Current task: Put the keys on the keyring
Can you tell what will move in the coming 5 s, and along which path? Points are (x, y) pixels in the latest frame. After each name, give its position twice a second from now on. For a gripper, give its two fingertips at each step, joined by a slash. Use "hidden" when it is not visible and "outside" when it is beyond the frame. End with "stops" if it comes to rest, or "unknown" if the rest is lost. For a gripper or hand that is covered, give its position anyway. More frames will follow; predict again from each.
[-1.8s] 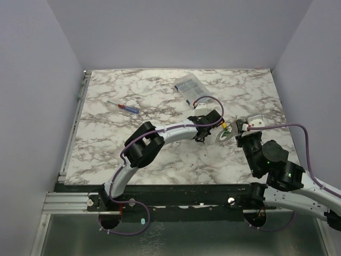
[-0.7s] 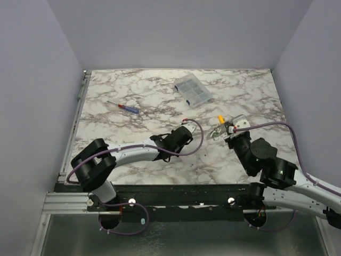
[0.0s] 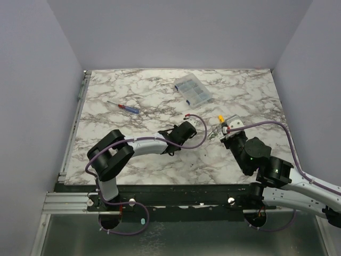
metal keyring plate: (215, 133) (215, 134) (214, 135) (214, 135) (214, 136) (214, 135) (212, 134) (209, 137) (204, 146) (196, 156) (196, 154)
key with black tag: hidden hidden (173, 148) (173, 148) (173, 148) (173, 148) hidden hidden hidden (174, 138) (175, 140)
robot's left gripper: (175, 139)/(176, 140) (171, 131)/(182, 137) (171, 134)/(177, 137) (172, 139)/(176, 141) (172, 141)/(175, 142) (174, 141)/(174, 141) (177, 133)/(177, 133) (174, 125)/(174, 125) (174, 128)/(174, 128) (173, 131)/(173, 131) (175, 134)/(175, 134)
robot's right gripper: (223, 122)/(223, 122) (223, 122)/(223, 122) (223, 122)/(223, 122) (224, 122)/(224, 122) (223, 122)/(223, 122) (223, 122)/(223, 122) (223, 123)/(223, 123) (219, 125)/(219, 125) (210, 133)/(210, 133) (197, 143)/(197, 143) (196, 140)/(196, 140)

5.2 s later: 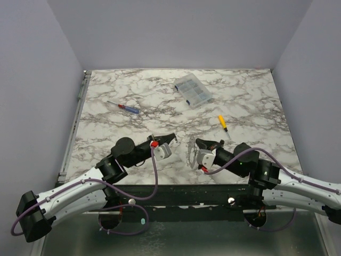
metal keyring plate: (192, 153) (195, 153) (192, 152) (191, 152) (192, 153) (190, 154) (189, 156) (188, 157) stops
key with black tag: (175, 139) (176, 142) (178, 142) (179, 139) (182, 132) (184, 139) (185, 143) (185, 144) (185, 145) (185, 146) (185, 149)
robot's left gripper: (175, 135)/(175, 135) (177, 139)/(177, 139) (179, 140)/(179, 140) (180, 138)/(180, 138) (184, 128)/(184, 128) (185, 138)/(185, 138) (186, 142)/(186, 142) (186, 145)/(186, 145) (187, 146)/(187, 146) (186, 147)/(186, 147) (186, 150)/(186, 150)
robot's right gripper: (196, 140)/(196, 140) (197, 138)/(197, 138) (196, 142)/(196, 142) (196, 142)/(196, 142) (197, 142)/(197, 142) (193, 145)/(193, 145) (191, 146)/(191, 146) stops

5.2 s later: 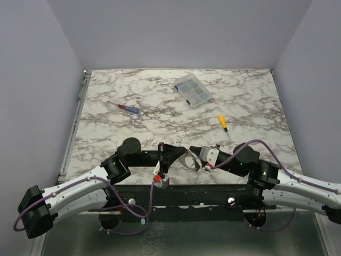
metal keyring plate: (189, 160) (190, 160) (189, 156) (194, 146) (196, 146) stops
key with black tag: (184, 151) (181, 159) (157, 171) (159, 172) (159, 172) (159, 172) (159, 172) (159, 173) (161, 168) (165, 153) (169, 133)
robot's left gripper: (186, 151)/(186, 151) (185, 148)/(185, 151) (182, 143)/(182, 148) (163, 132)/(168, 138) (164, 148)/(169, 149) (156, 167)/(161, 167) (158, 170)/(164, 171) (162, 170)/(162, 170) (162, 163)/(162, 163) (161, 150)/(161, 150) (165, 130)/(165, 130)
robot's right gripper: (190, 147)/(190, 147) (190, 147)/(190, 147) (191, 145)/(191, 145) (198, 134)/(198, 134) (200, 133)/(200, 133) stops

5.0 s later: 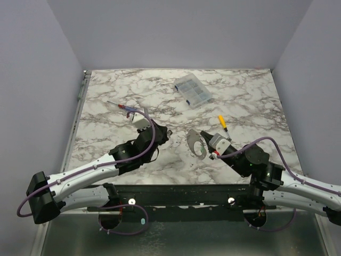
metal keyring plate: (196, 144) (194, 142) (189, 141) (179, 140) (175, 140) (176, 138) stops
key with black tag: (169, 133) (170, 124) (172, 119) (173, 120) (173, 123) stops
robot's left gripper: (165, 127)/(165, 127) (167, 118)/(167, 118) (169, 115)/(169, 115) (169, 115)/(169, 115) (169, 119)/(169, 119) stops
robot's right gripper: (201, 131)/(201, 131) (199, 130)/(199, 130) (192, 129)/(192, 129) (181, 128)/(181, 128) (177, 128)/(177, 128) (176, 126)/(176, 126) stops

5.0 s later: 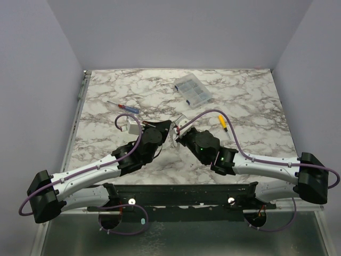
metal keyring plate: (175, 137) (175, 137) (175, 137) (175, 135) (177, 134) (183, 132) (187, 132) (189, 133) (184, 139) stops
key with black tag: (173, 123) (173, 121) (172, 120) (173, 123) (174, 124) (182, 126) (184, 125) (185, 127) (181, 131) (180, 134) (181, 135)
robot's left gripper: (169, 121)/(169, 121) (169, 121)/(169, 121) (169, 121)/(169, 121) (166, 124)/(169, 118) (153, 124)/(160, 119) (151, 116)/(164, 121) (172, 117)/(182, 132) (182, 121)/(186, 133) (177, 121)/(182, 129) (178, 121)/(182, 129) (180, 124)/(182, 128)
robot's right gripper: (176, 124)/(176, 124) (176, 123)/(176, 123) (177, 122)/(177, 122) (177, 122)/(177, 122) (180, 120)/(180, 120) (187, 118)/(187, 118) (191, 117)/(191, 117) (191, 121)/(191, 121) (187, 125)/(187, 125) (185, 126)/(185, 126) (184, 127)/(184, 127)

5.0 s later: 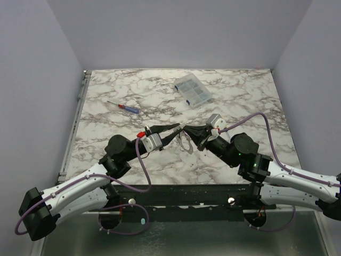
metal keyring plate: (185, 140) (182, 141) (181, 140) (185, 143) (187, 150) (186, 155) (189, 156) (188, 156) (189, 154) (189, 152) (190, 150)
key with black tag: (181, 135) (180, 135) (180, 135) (182, 138) (185, 145) (187, 149) (188, 151) (188, 151) (189, 150) (190, 147) (192, 146)
robot's left gripper: (180, 124)/(182, 128) (182, 126)/(182, 126) (183, 126)/(183, 126) (184, 129)/(184, 129) (188, 138)/(188, 138) (190, 142)/(190, 142) (191, 144)/(191, 144) (191, 145)/(191, 145) (191, 145)/(191, 145) (190, 138)/(191, 151) (187, 135)/(188, 143)
robot's right gripper: (184, 127)/(184, 127) (184, 127)/(184, 127) (183, 131)/(186, 126) (187, 142)/(192, 129) (191, 147)/(194, 136) (191, 147)/(193, 140) (191, 144)/(192, 140) (191, 145)/(191, 141) (191, 143)/(191, 143) (192, 142)/(192, 142) (194, 138)/(194, 138)

